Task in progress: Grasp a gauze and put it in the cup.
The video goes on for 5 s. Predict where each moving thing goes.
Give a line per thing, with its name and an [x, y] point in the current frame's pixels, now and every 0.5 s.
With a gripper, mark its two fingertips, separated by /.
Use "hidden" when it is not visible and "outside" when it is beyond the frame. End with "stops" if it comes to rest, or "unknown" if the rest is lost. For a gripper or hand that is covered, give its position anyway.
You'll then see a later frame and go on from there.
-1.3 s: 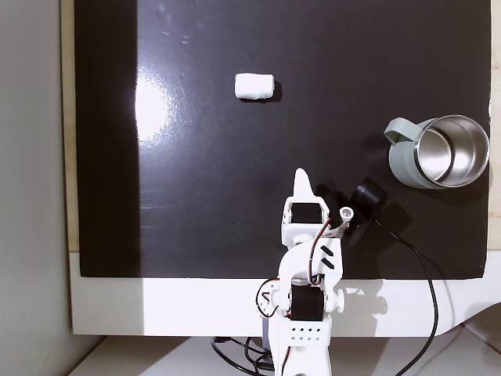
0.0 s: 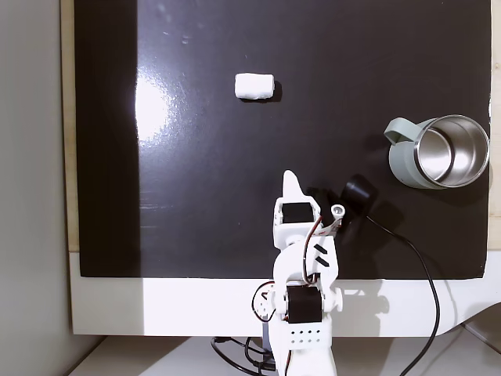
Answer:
white gauze roll: [254, 86] [254, 86] [254, 86] hidden hidden hidden hidden hidden hidden [455, 149] [449, 153]
gripper: [291, 172]/[291, 172] [280, 122]/[280, 121] [264, 103]/[272, 77] [254, 105]/[261, 78] [253, 103]/[261, 76] [251, 101]/[254, 91] [250, 97]/[252, 91] [294, 85]/[297, 78] [408, 113]/[415, 108] [467, 163]/[474, 159] [465, 170]/[472, 166]

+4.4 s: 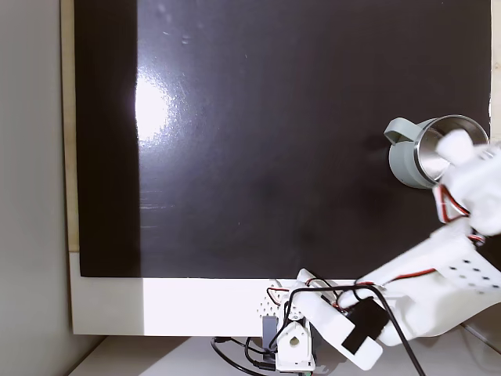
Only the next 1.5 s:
white gauze roll: [456, 148] [450, 152] [445, 156] [439, 160]
gripper: [460, 157]/[467, 153] [466, 170]/[473, 166] [454, 164]/[460, 160] [453, 164]/[493, 138]

